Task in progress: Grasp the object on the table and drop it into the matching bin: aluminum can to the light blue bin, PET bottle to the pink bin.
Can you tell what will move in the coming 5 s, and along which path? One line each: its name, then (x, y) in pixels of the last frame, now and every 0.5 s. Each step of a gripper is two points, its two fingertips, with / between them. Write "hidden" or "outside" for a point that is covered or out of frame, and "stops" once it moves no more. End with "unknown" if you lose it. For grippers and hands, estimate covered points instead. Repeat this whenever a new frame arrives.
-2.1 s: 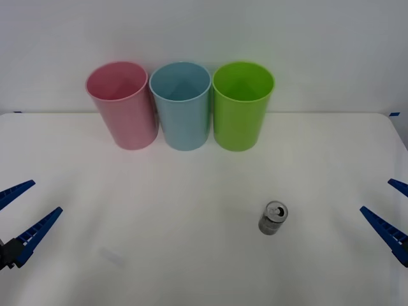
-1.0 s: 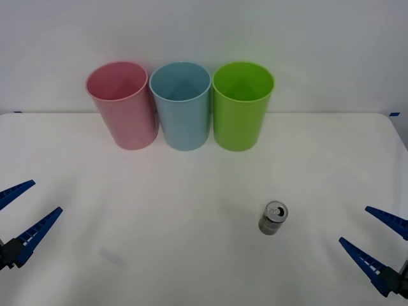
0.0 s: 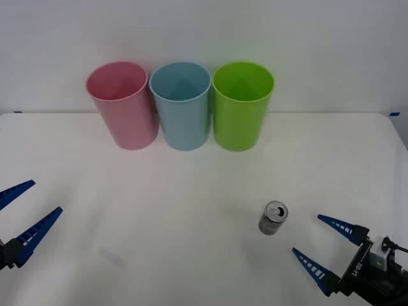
black aluminum Pepsi can: (273, 218) (273, 218) (273, 218) (273, 218) (272, 217) (271, 214) (274, 204) (279, 179) (276, 145) (256, 108) (235, 73)
robot's right gripper: (298, 249)/(321, 218) (276, 237)/(301, 211) (261, 232)/(287, 207) (250, 226)/(277, 202) (251, 219)/(271, 202) (260, 210)/(262, 208) (263, 198)/(265, 196) (265, 174)/(267, 172) (266, 137)/(268, 135) (251, 92)/(253, 91) (224, 63)/(226, 62)

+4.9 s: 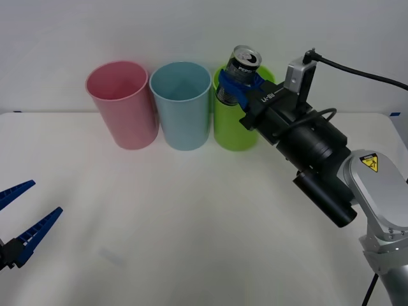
black aluminum Pepsi can: (238, 75) (213, 57) (190, 46) (187, 45) (187, 65) (186, 103) hidden hidden hidden hidden hidden
robot's right gripper: (227, 67)/(230, 66) (203, 48)/(205, 48) (180, 37)/(183, 37) (185, 35)/(187, 35) (180, 38)/(182, 37) (165, 40)/(197, 37) (155, 46)/(195, 41) (181, 76)/(220, 63) (226, 119)/(264, 99) (277, 154)/(314, 130) (328, 190)/(364, 163)

